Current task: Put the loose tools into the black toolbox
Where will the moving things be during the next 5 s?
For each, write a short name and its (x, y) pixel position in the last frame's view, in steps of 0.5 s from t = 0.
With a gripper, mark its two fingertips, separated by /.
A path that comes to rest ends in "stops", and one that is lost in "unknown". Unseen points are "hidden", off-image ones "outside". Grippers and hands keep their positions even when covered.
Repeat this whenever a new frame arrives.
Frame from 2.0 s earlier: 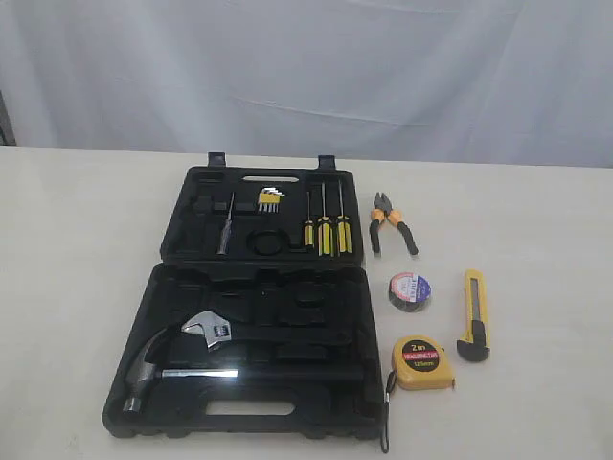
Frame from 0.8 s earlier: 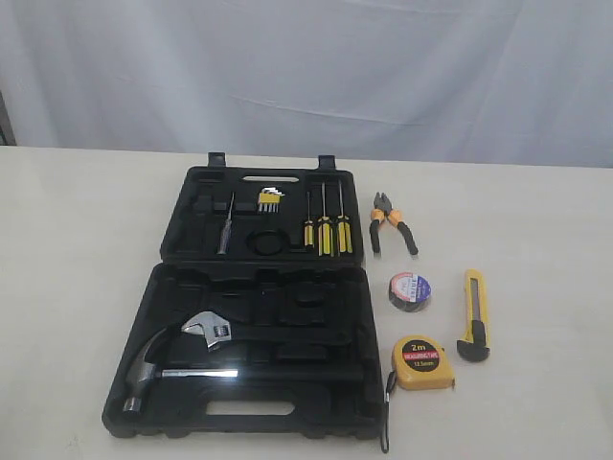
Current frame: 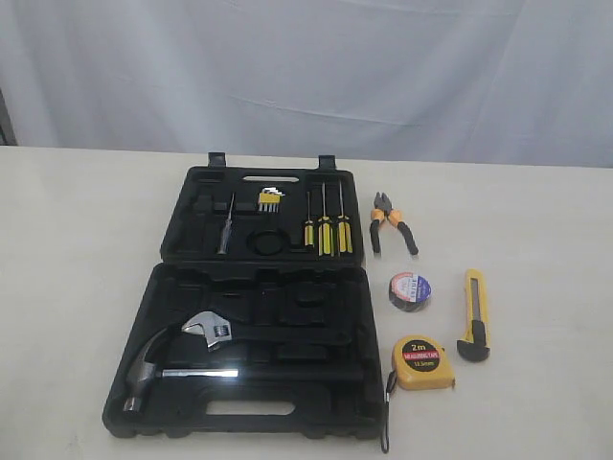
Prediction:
roll of electrical tape: (410, 291) (410, 291) (410, 291) (410, 291) (410, 291) (392, 275) (348, 234) (303, 192) (286, 200) (277, 219) (269, 235)
robot's right gripper: outside (505, 243)/(505, 243) (432, 279)/(432, 279) (401, 281)/(447, 278) (392, 271)/(439, 267) (390, 289)/(435, 284) (392, 293)/(431, 288) (281, 179)/(323, 174) (249, 237)/(288, 228) (245, 241)/(282, 232) (240, 245)/(285, 234)

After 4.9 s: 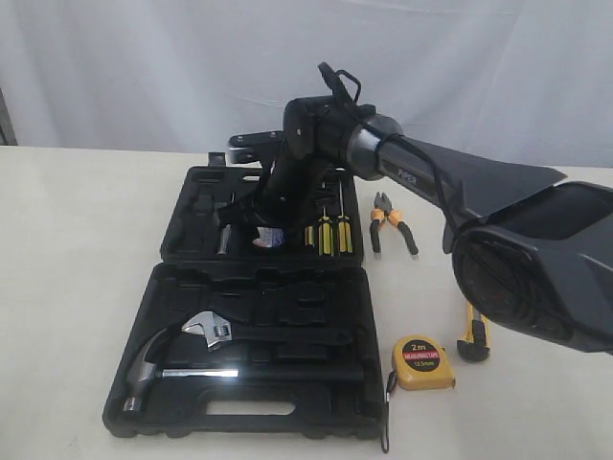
robot's right gripper: (242, 244)/(285, 233) (237, 227)/(284, 216) (265, 220)/(266, 220) (266, 220)/(267, 220) (264, 229)/(264, 229) (266, 245)/(266, 245) (262, 237)/(263, 237) (261, 211)/(261, 211) (274, 184)/(274, 184) (397, 289)/(397, 289) (473, 379)/(474, 379)

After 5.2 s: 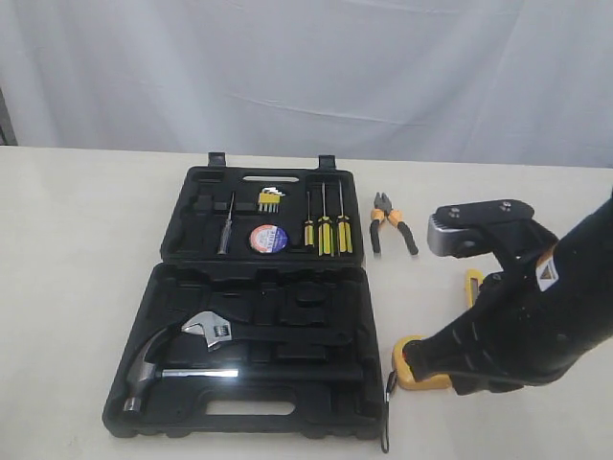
yellow measuring tape: (422, 362) (422, 362) (422, 362) (422, 362) (422, 362) (422, 362) (422, 362) (426, 361) (433, 356) (364, 313) (244, 255)
robot's right gripper: (462, 377)/(462, 377) (442, 341)/(445, 341) (404, 333)/(467, 327) (408, 344)/(470, 339) (401, 354)/(471, 348) (382, 351)/(451, 347) (384, 352)/(454, 348) (399, 377)/(467, 370) (403, 370)/(457, 365) (378, 279)/(438, 282) (201, 246)/(266, 247)

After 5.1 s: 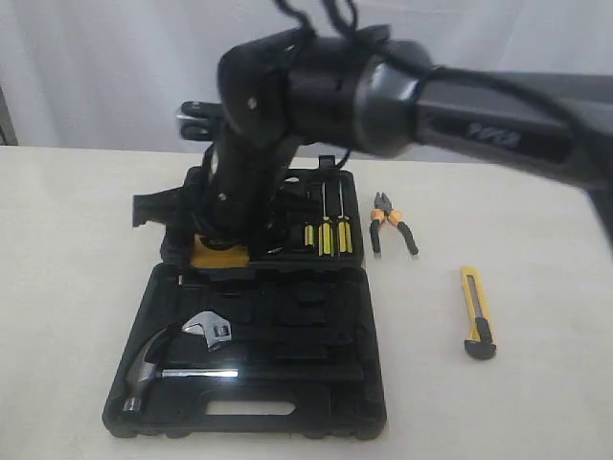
yellow measuring tape: (220, 243) (206, 258) (192, 273) (181, 285) (181, 290) stops
robot's right gripper: (183, 255)/(247, 253) (131, 270)/(192, 269) (152, 293)/(209, 288) (141, 299)/(208, 295) (175, 256)/(176, 256) (191, 270)/(191, 270) (169, 295)/(169, 295) (168, 277)/(168, 277) (177, 285)/(177, 285) (166, 164)/(166, 164) (306, 181)/(306, 181)

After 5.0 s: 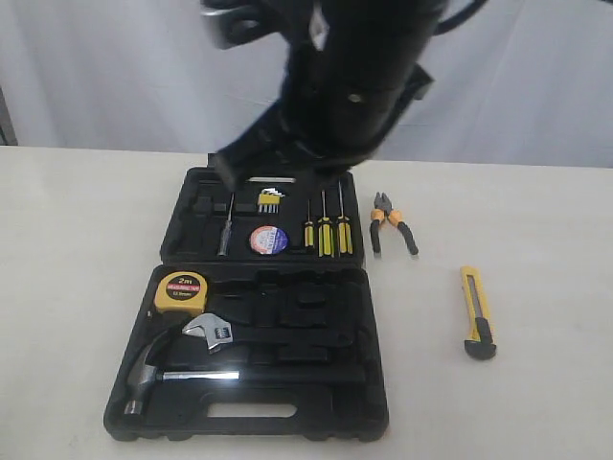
yellow utility knife: (478, 313) (478, 313) (478, 313) (478, 313) (478, 313) (477, 312) (366, 249) (210, 177) (178, 216) (182, 212) (190, 217)
robot's right gripper: (306, 181)/(306, 181) (521, 202)/(521, 202) (473, 297)/(510, 295) (449, 290)/(500, 290) (445, 308)/(496, 310) (458, 312)/(483, 313) (400, 196)/(428, 196) (177, 160)/(208, 162) (165, 203)/(192, 203) (168, 186)/(194, 186) (178, 204)/(202, 203)

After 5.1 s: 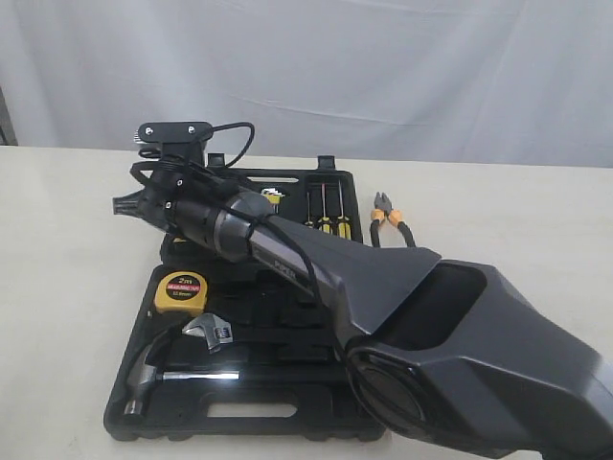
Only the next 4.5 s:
robot's right gripper: (178, 204)/(202, 203) (160, 212)/(211, 208) (174, 150)/(174, 150) (186, 189)/(186, 189) (205, 211)/(205, 211) (199, 200)/(199, 200) (194, 173)/(194, 173) (178, 123)/(178, 123) (86, 101)/(86, 101) outside

